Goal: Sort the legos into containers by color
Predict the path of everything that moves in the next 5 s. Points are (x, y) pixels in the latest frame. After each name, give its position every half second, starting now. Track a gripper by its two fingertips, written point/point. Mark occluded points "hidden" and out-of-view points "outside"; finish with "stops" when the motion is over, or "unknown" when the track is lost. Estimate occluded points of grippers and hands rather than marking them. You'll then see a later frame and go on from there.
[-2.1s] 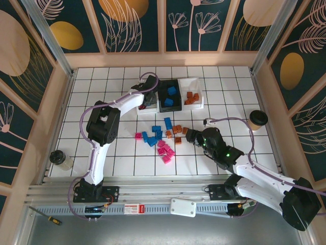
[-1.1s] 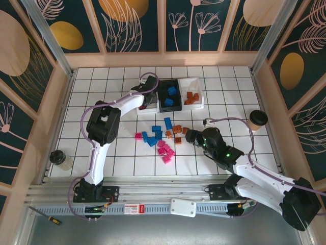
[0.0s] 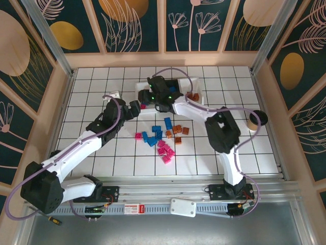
white plastic bin: (147, 97) (147, 97) (148, 97) (151, 100) (155, 105) stops
black plastic bin: (170, 95) (170, 95) (170, 95) (173, 96) (177, 99) stops
blue lego brick: (145, 103) (145, 103) (145, 103) (145, 103) hidden (151, 109) (151, 109) (152, 109) (152, 109) (152, 109) hidden
robot's left gripper: (117, 108)/(135, 103) (109, 114)/(127, 108) (109, 113)/(127, 106) (111, 113)/(128, 107) stops
robot's right gripper: (141, 96)/(148, 96) (142, 94)/(148, 97) (142, 95)/(148, 99) (144, 96)/(150, 100) (151, 104)/(158, 108) stops

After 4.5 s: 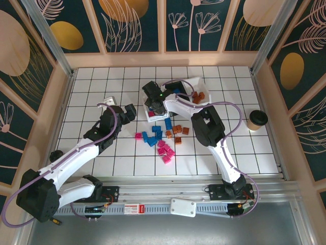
white plastic bin: (198, 93) (197, 93) (196, 92) (195, 91) (195, 91) (196, 91) (195, 89) (190, 84) stops
robot's right gripper: (151, 103)/(157, 108) (151, 103)/(157, 108) (150, 102)/(154, 105) (153, 105)/(156, 107) (153, 101)/(159, 104) (150, 104)/(157, 108) (150, 103)/(158, 107) (153, 106)/(159, 108) (154, 106)/(159, 107) (157, 97)/(162, 98) (176, 87)/(181, 88)

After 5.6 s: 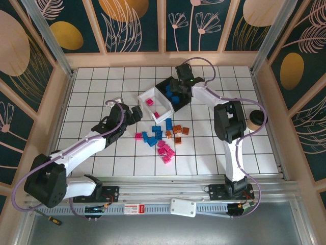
white plastic bin: (155, 106) (155, 106) (154, 107) (144, 111) (135, 115) (132, 117) (137, 112) (146, 101) stops
black plastic bin: (173, 94) (173, 94) (172, 95) (164, 102) (156, 108) (154, 109) (157, 106) (169, 99) stops
white plastic bin: (190, 84) (190, 84) (190, 85) (183, 94) (177, 101) (175, 103) (179, 101) (191, 97) stops
blue lego brick: (169, 94) (169, 94) (168, 95) (159, 102) (152, 107) (150, 109) (153, 106) (165, 99) stops
robot's left gripper: (120, 116)/(137, 110) (121, 116)/(138, 110) (121, 115)/(137, 109) (120, 114)/(136, 108) (122, 119)/(136, 114) (113, 125)/(127, 119) (125, 114)/(135, 110) (134, 96)/(146, 92) (123, 107)/(137, 99) (121, 115)/(134, 108) (120, 123)/(134, 116)
robot's right gripper: (174, 86)/(184, 87) (182, 84)/(190, 84) (181, 85)/(185, 86) (176, 93)/(179, 94) (166, 108)/(175, 110) (181, 130)/(191, 131) (185, 133)/(194, 135) (182, 132)/(191, 134) (173, 139)/(183, 139) (178, 139)/(182, 139) (191, 98)/(195, 99)

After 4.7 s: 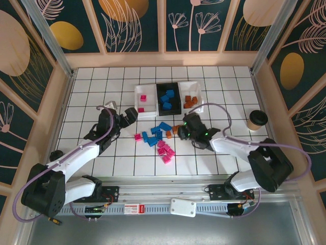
orange lego brick: hidden (185, 131) (185, 131) hidden hidden hidden hidden hidden (185, 96) stops
robot's left gripper: (120, 118)/(134, 111) (122, 125)/(136, 118) (124, 127)/(139, 122) (124, 127)/(139, 122) (124, 127)/(139, 122) (124, 127)/(139, 122) (124, 127)/(139, 123) (124, 132)/(139, 128) (129, 137)/(140, 134) (131, 137)/(136, 136) (138, 104)/(142, 103)
robot's right gripper: (181, 130)/(184, 130) (188, 90)/(196, 92) (186, 113)/(196, 114) (186, 130)/(195, 131) (187, 128)/(194, 129) (187, 130)/(195, 131) (191, 117)/(193, 117) (187, 91)/(196, 94) (188, 102)/(198, 105) (184, 104)/(194, 106) (171, 119)/(181, 119)

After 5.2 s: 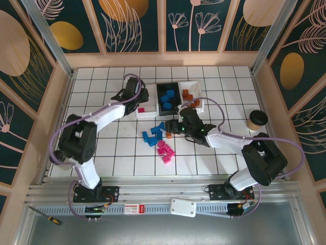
blue lego brick: (145, 136) (145, 136) (145, 136) hidden hidden hidden hidden (165, 96) stops
blue lego brick: (155, 130) hidden hidden hidden hidden hidden (155, 129) hidden hidden (144, 144) (144, 144)
robot's left gripper: (139, 94)/(144, 93) (135, 89)/(147, 85) (114, 101)/(131, 94) (109, 108)/(126, 102) (109, 111)/(126, 104) (111, 117)/(128, 111) (130, 129)/(146, 127) (145, 125)/(159, 126) (151, 126)/(159, 126) (153, 121)/(157, 121) (139, 136)/(151, 137)
robot's right gripper: (167, 124)/(176, 123) (142, 136)/(151, 132) (139, 132)/(146, 129) (143, 134)/(146, 132) (142, 133)/(145, 131) (154, 115)/(156, 114) (164, 88)/(172, 88) (169, 97)/(178, 96) (174, 102)/(184, 102) (182, 110)/(192, 111) (186, 118)/(196, 119)

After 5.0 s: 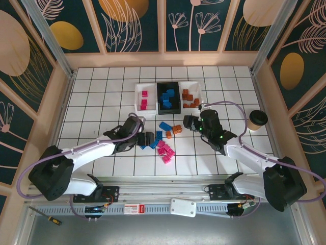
blue lego brick: (144, 144) hidden (148, 133) (153, 122) (159, 109) (166, 95) stops
orange lego brick: (179, 128) (179, 128) (179, 128) hidden hidden hidden hidden hidden hidden hidden (185, 95)
orange lego brick: (175, 130) (175, 130) (175, 130) (175, 130) (175, 130) (175, 130) (180, 131) stops
robot's left gripper: (139, 136)/(151, 137) (137, 144)/(147, 146) (144, 142)/(146, 142) (162, 98)/(165, 98) (159, 93)/(171, 93) (153, 105)/(167, 107) (145, 114)/(161, 115) (144, 117)/(160, 118) (140, 121)/(157, 122) (136, 126)/(152, 127) (134, 127)/(151, 128)
robot's right gripper: (186, 118)/(196, 119) (187, 116)/(196, 117) (187, 115)/(197, 116) (186, 120)/(196, 121) (175, 131)/(186, 131) (179, 125)/(189, 126) (188, 125)/(199, 127) (195, 129)/(204, 131) (193, 115)/(197, 116) (187, 92)/(197, 94) (176, 126)/(187, 126)

